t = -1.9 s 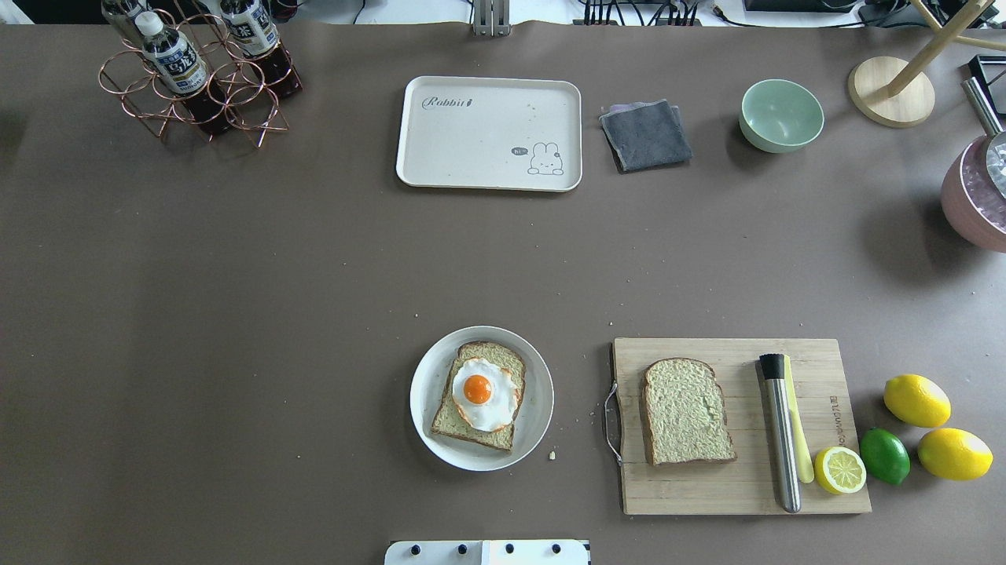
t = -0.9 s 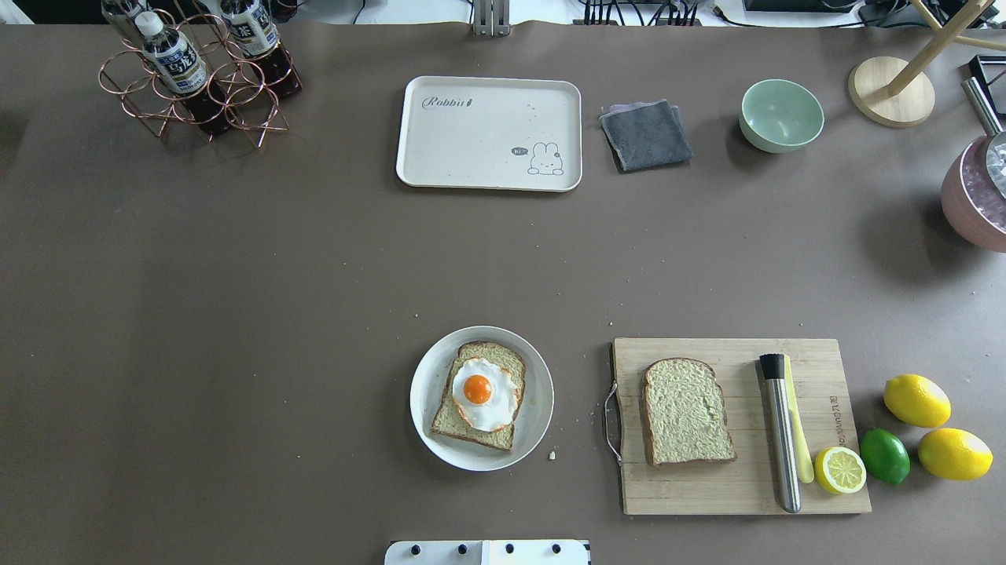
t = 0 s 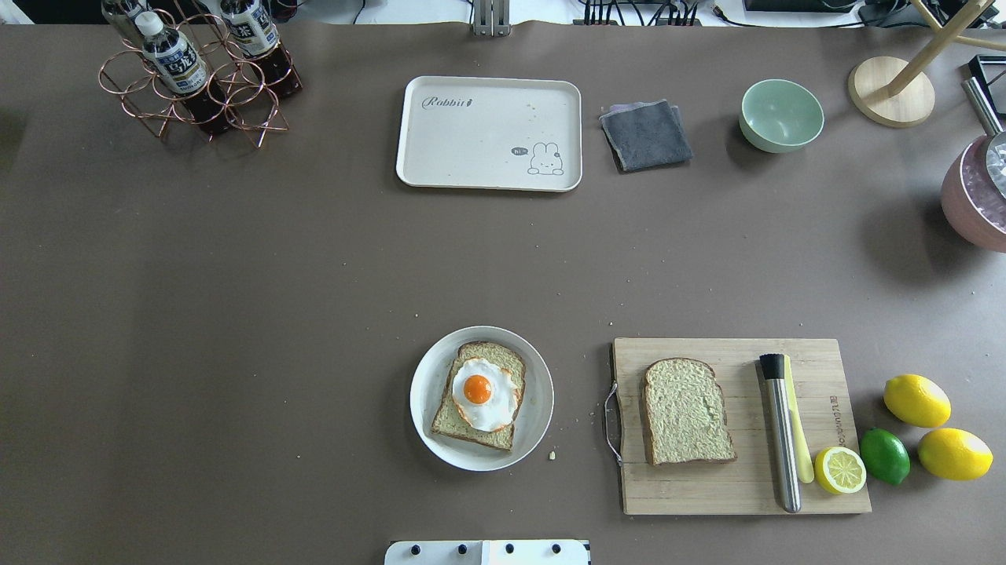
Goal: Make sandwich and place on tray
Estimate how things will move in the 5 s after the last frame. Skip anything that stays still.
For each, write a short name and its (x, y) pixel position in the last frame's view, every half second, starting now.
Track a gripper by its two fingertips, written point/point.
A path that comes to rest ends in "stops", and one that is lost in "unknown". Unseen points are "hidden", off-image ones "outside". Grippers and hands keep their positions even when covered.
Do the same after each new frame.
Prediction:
robot's left gripper: outside outside outside outside (17, 136)/(73, 145) (166, 192)/(220, 189) (283, 238)/(337, 232) (310, 252)/(365, 246) (319, 256)/(374, 250) stops
robot's right gripper: outside outside outside outside (954, 214)/outside (775, 226)/(837, 230) (702, 289)/(763, 297) (707, 380)/(766, 385) (712, 432)/(762, 435) (721, 451)/(750, 451) (717, 454)/(747, 454)

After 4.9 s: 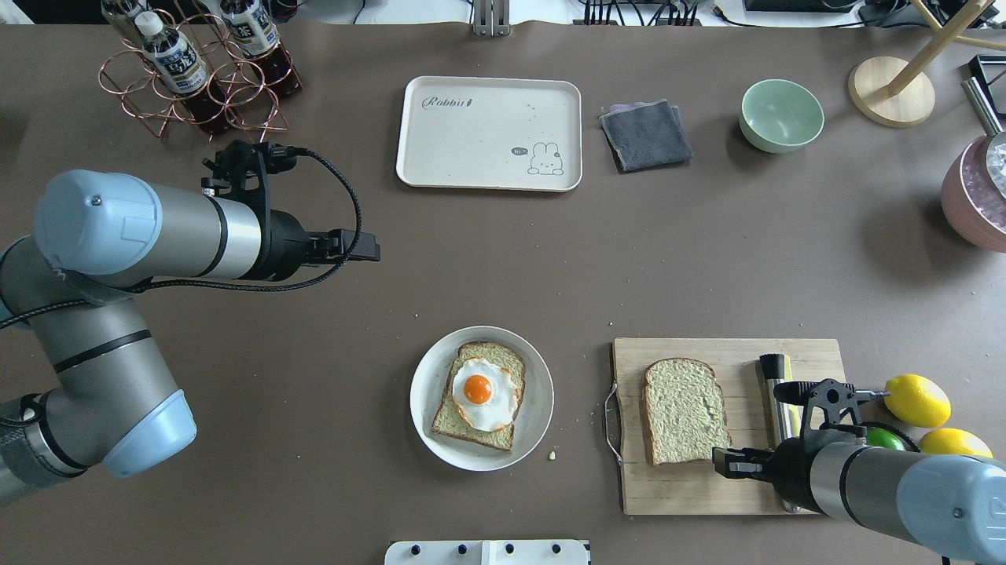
plain bread slice: (687, 411) (687, 411) (683, 409) (679, 405) (668, 375) (621, 347) (518, 369) (486, 388) (479, 387) stops
robot's right gripper: (718, 454)/(747, 454) (718, 455)/(747, 455) (710, 452)/(732, 452) (715, 444)/(721, 444) (711, 415)/(717, 416) (656, 388)/(660, 389) (546, 413)/(551, 415) (513, 434)/(518, 435) (501, 434)/(506, 435) (497, 430)/(502, 431) (493, 428)/(521, 434)

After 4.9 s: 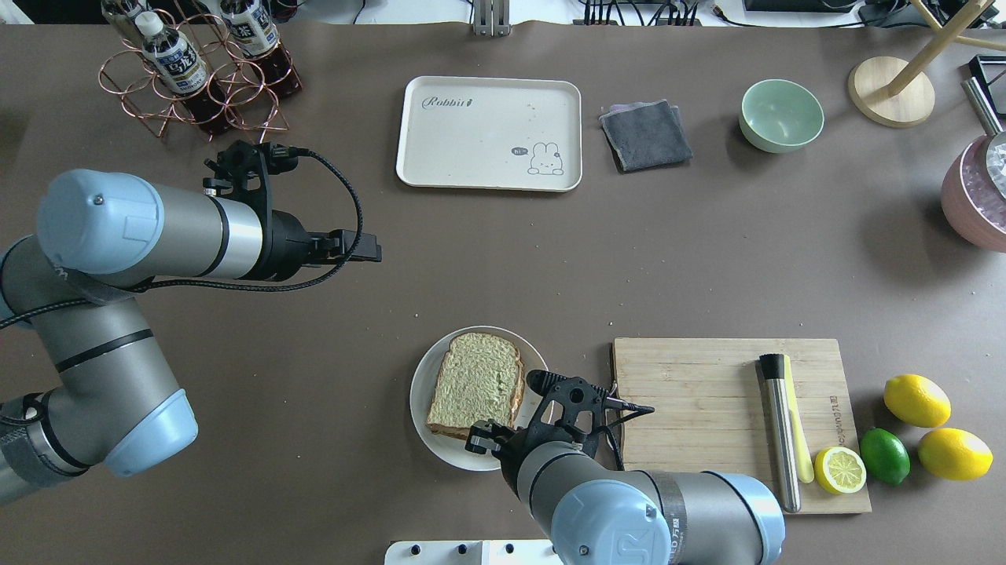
plain bread slice: (475, 385) (475, 385) (475, 385) (475, 385) (475, 385) (475, 385) (475, 385) (479, 383) (485, 380) (483, 359) (472, 307)
round white plate: (481, 399) (481, 399) (481, 399) (481, 399) (481, 399) (481, 399) (481, 399) (485, 399) (490, 395) (487, 374) (475, 321)
egg-topped bread slice: (479, 397) (479, 397) (479, 397) (479, 397) (479, 397) (479, 397) (479, 397) (482, 397) (487, 394) (484, 374) (472, 324)
robot's left gripper: (323, 259)/(378, 253) (324, 262)/(379, 257) (332, 287)/(387, 281) (351, 324)/(406, 318) (363, 358)/(418, 354) (374, 377)/(426, 374) (398, 393)/(421, 392) (413, 392)/(436, 391) (423, 388)/(434, 388) (426, 377)/(427, 377) (406, 320)/(407, 320)
robot's right gripper: (494, 428)/(518, 434) (502, 388)/(562, 401) (611, 275)/(676, 281) (767, 184)/(836, 176) (911, 184)/(982, 168) (942, 187)/outside (949, 184)/outside (950, 184)/outside (952, 185)/outside (963, 195)/outside outside

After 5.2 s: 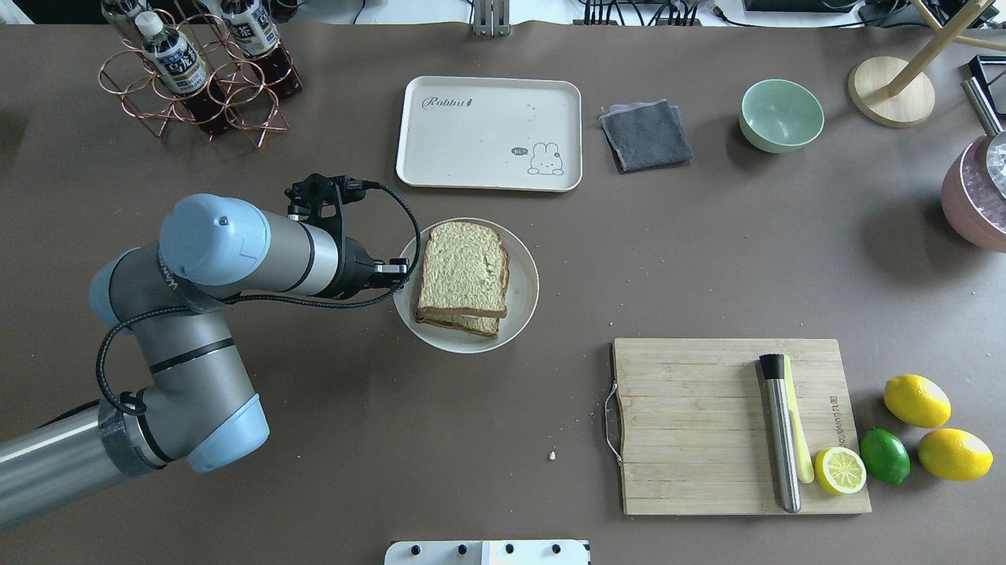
plain bread slice: (464, 270) (464, 173) (477, 115) (498, 104) (506, 106) (502, 109) stops
round white plate: (467, 286) (465, 190) (478, 131) (495, 118) (503, 122) (502, 129) stops
egg-topped bread slice: (464, 289) (462, 195) (475, 136) (492, 124) (499, 128) stops
fried egg: hidden (468, 189) (480, 131) (498, 119) (506, 122) stops
robot's left gripper: (400, 278)/(401, 278) (399, 182)/(401, 182) (416, 124)/(417, 124) (438, 113)/(439, 113) (450, 113)/(451, 113) (435, 101)/(452, 100) (393, 88)/(447, 85) (325, 147)/(382, 145) (172, 206)/(230, 217) outside/(13, 225) outside

